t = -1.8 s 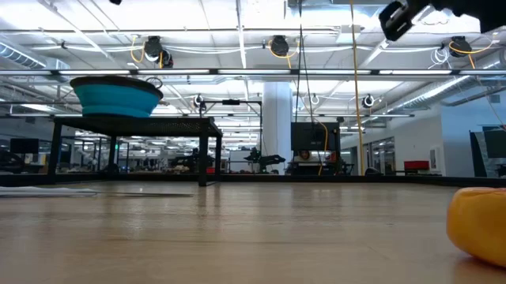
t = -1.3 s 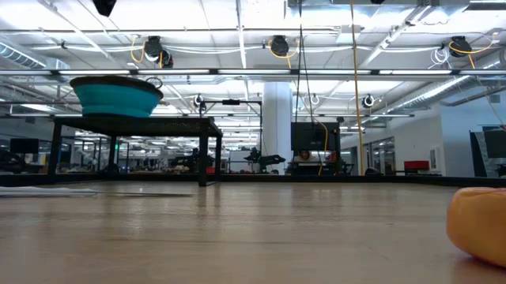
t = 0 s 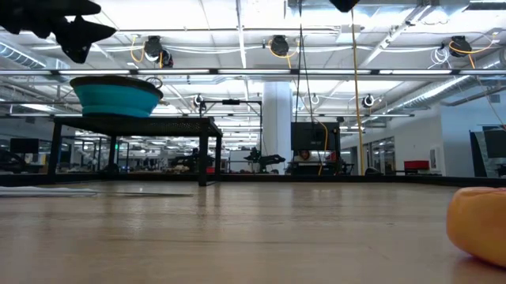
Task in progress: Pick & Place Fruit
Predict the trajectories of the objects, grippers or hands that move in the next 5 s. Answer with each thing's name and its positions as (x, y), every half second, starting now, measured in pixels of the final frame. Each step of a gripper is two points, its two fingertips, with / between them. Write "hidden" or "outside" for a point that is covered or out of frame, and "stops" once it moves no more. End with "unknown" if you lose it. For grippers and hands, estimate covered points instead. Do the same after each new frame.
orange toy fruit: (492, 226) (492, 226) (492, 226) (492, 226) (492, 226) (492, 226) (503, 220) (500, 224) (494, 226) hidden hidden
robot's left gripper: (115, 31)/(100, 10) (111, 32)/(92, 9) (110, 32)/(92, 9) (103, 24)/(78, 0) (103, 65)/(76, 46) (104, 73)/(78, 54) (104, 74)/(78, 54) (104, 74)/(78, 54) (101, 79)/(74, 58) (101, 78)/(74, 58) (104, 62)/(77, 39)
robot's right gripper: outside outside outside outside outside/(396, 6) outside/(402, 94) outside/(452, 208) outside/(445, 213) outside/(445, 253) outside/(442, 219) outside

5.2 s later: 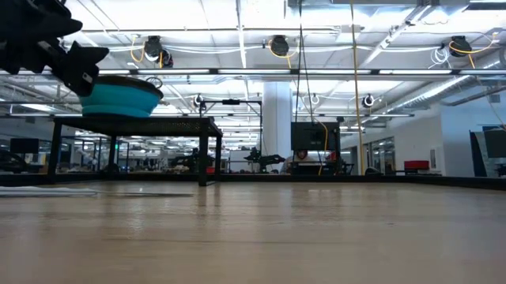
robot's left gripper: (106, 52)/(78, 27) (107, 40)/(79, 14) (105, 0)/outside outside (118, 6)/outside (123, 9)/outside outside outside outside outside outside

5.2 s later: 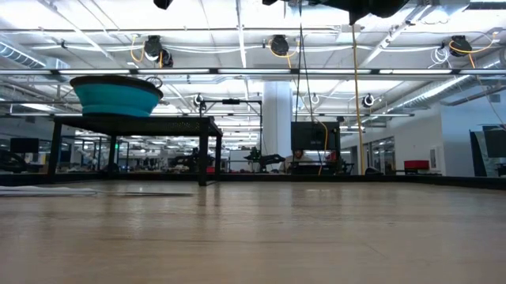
orange toy fruit: hidden hidden hidden hidden hidden (225, 2) (202, 14) (179, 25) (161, 40) (146, 57) (138, 71)
robot's left gripper: outside outside outside outside outside outside outside (192, 25)/(195, 18) (166, 43)/(170, 41) (142, 64)/(149, 63) (144, 79)/(150, 78)
robot's right gripper: outside outside outside outside outside (259, 20)/(257, 32) (288, 32)/(287, 35) (322, 3)/(322, 3) outside outside outside

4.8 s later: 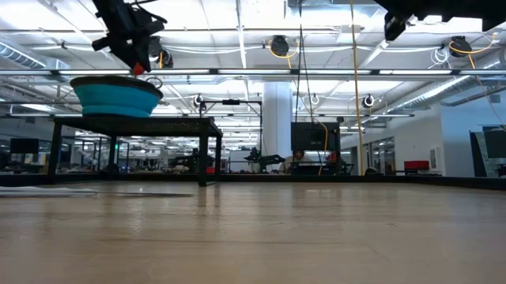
orange toy fruit: (138, 67) (138, 76) (140, 81) (142, 82) hidden hidden hidden hidden hidden hidden hidden
robot's left gripper: (143, 73)/(149, 71) (142, 85)/(148, 85) (145, 86)/(152, 84) (146, 92)/(154, 91) (144, 95)/(157, 93) (165, 40)/(173, 31) outside outside (116, 46)/(110, 36) (79, 104)/(64, 95) (50, 163)/(26, 162)

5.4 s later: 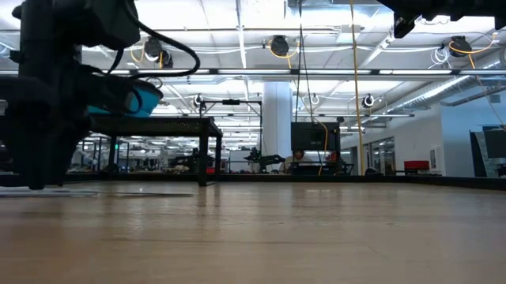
white-handled knife: (89, 192) (89, 192) (90, 192) (92, 192) (130, 142) (168, 92) (213, 42) (245, 9) (222, 42) (207, 64) (192, 77)
robot's left gripper: (49, 185)/(28, 189) (62, 196)/(43, 201) (62, 199)/(50, 200) (53, 200)/(51, 200) (74, 185)/(73, 185) (148, 108)/(146, 102) (231, 40)/(232, 34) (258, 7)/(260, 4) (226, 44)/(227, 43) (210, 65)/(211, 65) (198, 77)/(200, 76)

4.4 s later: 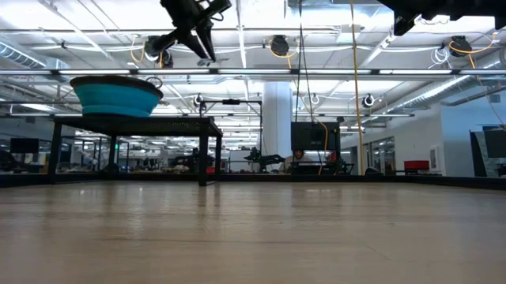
white-handled knife: (210, 62) (194, 74) (186, 89) (185, 102) (183, 110) (179, 113) stops
robot's left gripper: (212, 62)/(215, 61) (199, 75)/(201, 74) (193, 94)/(195, 93) (190, 108)/(192, 108) (186, 111)/(188, 111) (181, 117)/(183, 117) (181, 117)/(186, 117) (180, 116)/(191, 115) (184, 96)/(195, 94) (198, 70)/(200, 70) (221, 17)/(221, 17)

